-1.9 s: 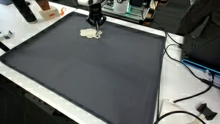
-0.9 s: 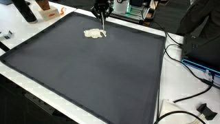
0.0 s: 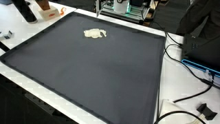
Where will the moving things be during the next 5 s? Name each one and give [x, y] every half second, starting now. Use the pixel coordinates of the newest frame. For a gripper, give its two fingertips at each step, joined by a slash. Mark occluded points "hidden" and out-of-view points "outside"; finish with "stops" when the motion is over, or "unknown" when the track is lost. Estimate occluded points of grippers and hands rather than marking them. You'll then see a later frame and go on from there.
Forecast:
white plastic scraper: [98, 8] [97, 6] [98, 5] [100, 5] [103, 5] [104, 7] [101, 13] [99, 18] [96, 20] [94, 20] [92, 18]
gripper: [99, 9]/[99, 9] [99, 6]/[99, 6] [99, 6]/[99, 6] [101, 7]/[102, 7] [105, 8]/[106, 7] [106, 12]/[106, 12] [103, 18]/[104, 17] [102, 22]/[102, 21] [99, 22]/[100, 22] [95, 23]/[95, 23] [93, 20]/[94, 20]

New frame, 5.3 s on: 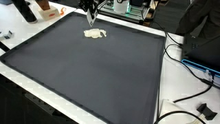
white plastic scraper: [91, 18] [88, 16] [86, 15] [85, 16] [84, 16] [83, 18] [83, 19] [84, 17] [84, 17] [84, 17] [84, 19]
gripper: [92, 19]/[93, 19] [89, 17]/[89, 17] [87, 16]/[87, 16] [85, 16]/[86, 17] [85, 17]/[85, 17] [84, 19]/[85, 19] [83, 20]/[84, 20] [85, 18]/[85, 18] [84, 16]/[85, 16] [84, 16]/[84, 16] [87, 24]/[88, 24]

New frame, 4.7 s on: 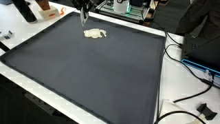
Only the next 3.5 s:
white plastic scraper: [84, 17] [85, 21] [85, 25] [84, 28] [83, 31] [82, 33] [82, 32] [83, 29]
gripper: [84, 18]/[85, 18] [88, 25]/[88, 25] [87, 27]/[87, 27] [86, 30]/[86, 30] [84, 33]/[85, 33] [84, 34]/[84, 34] [84, 33]/[84, 33] [84, 31]/[85, 31]

